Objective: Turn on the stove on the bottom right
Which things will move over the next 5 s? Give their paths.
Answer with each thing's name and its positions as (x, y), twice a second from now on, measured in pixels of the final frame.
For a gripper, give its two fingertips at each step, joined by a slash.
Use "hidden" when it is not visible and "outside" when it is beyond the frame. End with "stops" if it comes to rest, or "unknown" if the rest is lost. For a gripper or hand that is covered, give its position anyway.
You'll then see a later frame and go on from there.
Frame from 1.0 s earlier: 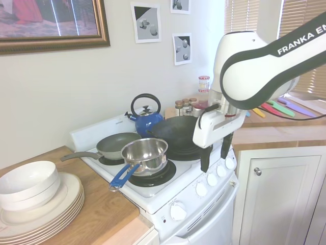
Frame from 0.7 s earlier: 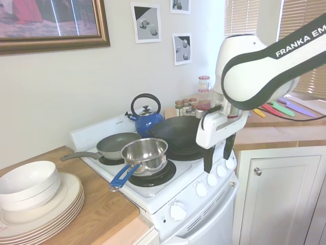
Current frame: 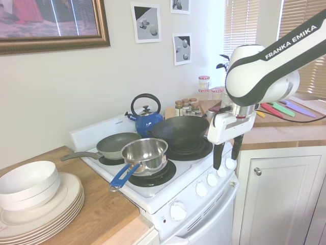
robot gripper: (216, 169)/(234, 159) (218, 165)/(234, 156) (223, 165)/(235, 158) (229, 165)/(235, 161) (233, 163)/(237, 160) (235, 160)/(238, 158) (236, 158)/(239, 157) (235, 159)/(238, 158) (233, 161)/(236, 159) (232, 161)/(234, 160) (229, 163)/(232, 161)

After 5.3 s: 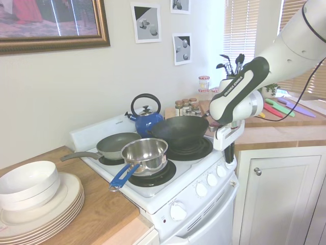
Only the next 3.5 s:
robot gripper: (228, 163)/(231, 162) (227, 170)/(229, 168) (230, 173)/(233, 171) (230, 172)/(233, 170) (231, 170)/(233, 168) (228, 167)/(231, 165) (222, 167)/(229, 162) (217, 169)/(228, 160)

